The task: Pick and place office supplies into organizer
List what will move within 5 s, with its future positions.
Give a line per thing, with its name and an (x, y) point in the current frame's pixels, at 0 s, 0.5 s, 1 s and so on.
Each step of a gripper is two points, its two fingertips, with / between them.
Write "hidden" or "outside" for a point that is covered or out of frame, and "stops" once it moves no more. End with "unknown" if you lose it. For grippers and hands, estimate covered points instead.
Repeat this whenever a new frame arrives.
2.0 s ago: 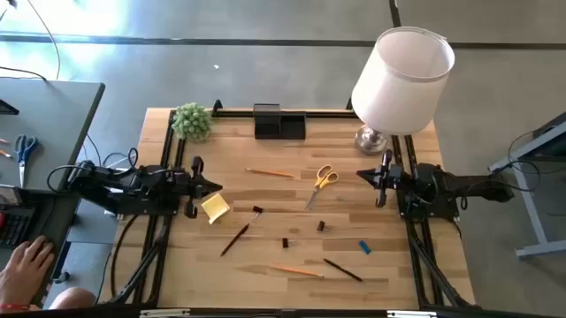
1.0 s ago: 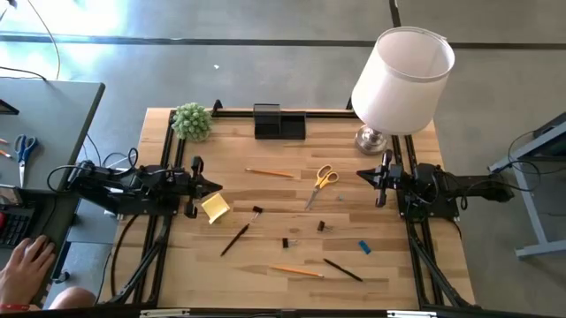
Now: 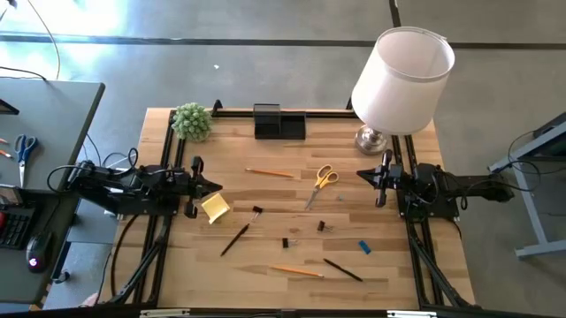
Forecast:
robot's left gripper: (223, 189)/(223, 189) (223, 189)/(222, 189) (223, 189)/(223, 189) (223, 189)/(223, 189) (223, 189)/(222, 189) (222, 188)/(222, 188) (220, 184)/(220, 184) (222, 181)/(221, 185) (232, 176)/(231, 191) (239, 185)/(238, 196) (253, 192)/(252, 202)
robot's right gripper: (356, 173)/(356, 173) (356, 173)/(356, 173) (356, 173)/(356, 173) (356, 173)/(356, 173) (356, 173)/(356, 172) (356, 173)/(356, 173) (356, 173)/(356, 172) (358, 168)/(358, 168) (353, 174)/(353, 173) (337, 191)/(338, 181) (322, 215)/(324, 204)

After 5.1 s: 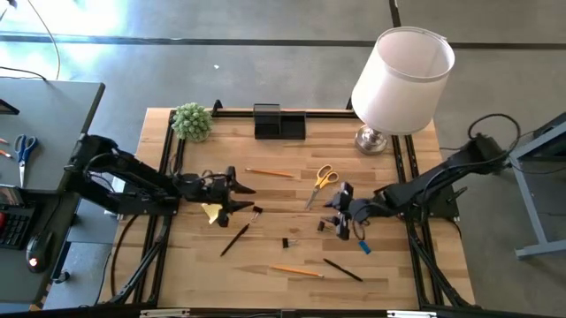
black binder clip: (323, 227) (323, 227) (323, 227) (322, 226) (314, 210) (302, 186) (284, 151) (264, 134) (263, 126) (264, 128) (264, 132)
robot's left gripper: (257, 194)/(256, 204) (260, 196)/(259, 205) (260, 196)/(259, 205) (260, 195)/(259, 204) (260, 195)/(259, 204) (259, 194)/(258, 203) (245, 171)/(246, 181) (241, 162)/(243, 173) (238, 154)/(240, 165) (240, 149)/(242, 160) (240, 150)/(242, 161)
robot's right gripper: (321, 220)/(322, 209) (319, 231)/(322, 215) (320, 231)/(324, 217) (320, 229)/(323, 220) (316, 226)/(317, 218) (298, 184)/(300, 176) (282, 154)/(284, 147) (264, 137)/(267, 130) (264, 122)/(267, 115) (264, 123)/(267, 115) (266, 127)/(270, 116)

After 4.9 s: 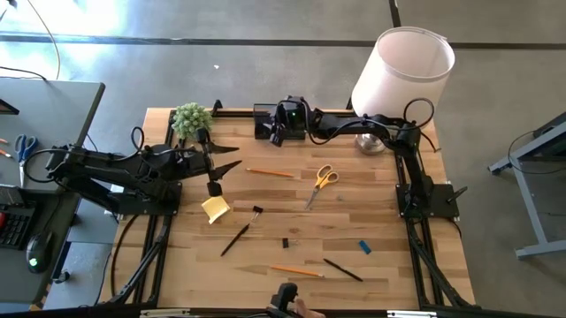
robot's left gripper: (240, 150)/(242, 161) (241, 153)/(243, 164) (242, 161)/(244, 171) (242, 165)/(244, 174) (241, 170)/(242, 179) (240, 172)/(241, 181) (244, 169)/(247, 176) (260, 184)/(265, 190) (256, 199)/(262, 205) (249, 202)/(257, 209) (250, 199)/(264, 210)
robot's right gripper: (265, 125)/(269, 114) (274, 149)/(276, 139) (298, 171)/(299, 164) (290, 176)/(291, 170) (278, 170)/(278, 164) (299, 189)/(300, 183) (312, 198)/(313, 191) (315, 184)/(317, 177) stops

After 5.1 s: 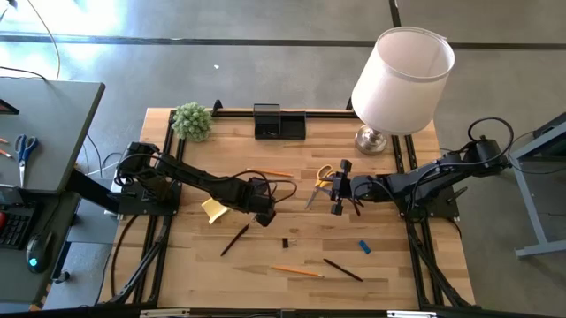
robot's left gripper: (250, 199)/(264, 210) (252, 202)/(263, 212) (252, 205)/(263, 214) (252, 206)/(262, 216) (256, 207)/(261, 213) (265, 197)/(268, 205) (262, 149)/(263, 158) (270, 121)/(269, 129) (269, 119)/(269, 127) (271, 118)/(271, 126) (271, 114)/(270, 129)

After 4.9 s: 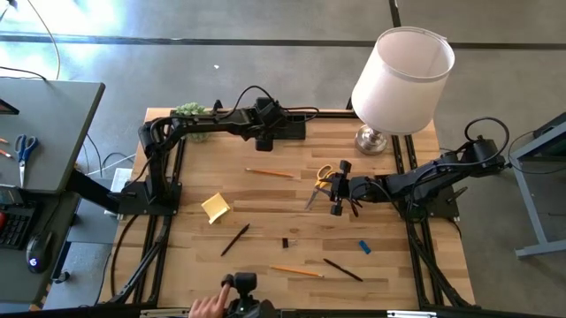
robot's left gripper: (271, 115)/(270, 130) (265, 129)/(267, 141) (266, 149)/(267, 152) (275, 163)/(275, 164) (281, 159)/(281, 160) (279, 159)/(279, 163) (276, 157)/(277, 166) stops
robot's right gripper: (317, 188)/(319, 181) (317, 187)/(319, 180) (320, 187)/(322, 180) (328, 199)/(328, 192) (338, 198)/(337, 191) (341, 200)/(340, 192) stops

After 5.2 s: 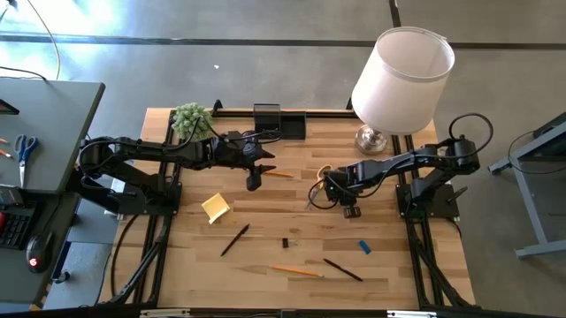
robot's left gripper: (275, 158)/(276, 167) (279, 167)/(278, 177) (285, 195)/(282, 205) (294, 201)/(291, 209) (294, 202)/(291, 211) (293, 199)/(292, 203) (292, 203)/(292, 204) (292, 204)/(290, 208) (294, 200)/(291, 209) (292, 205)/(292, 205) (292, 201)/(292, 201)
robot's right gripper: (341, 200)/(340, 197) (323, 200)/(322, 197) (311, 211)/(310, 209) (300, 210)/(299, 207) (296, 207)/(295, 204) stops

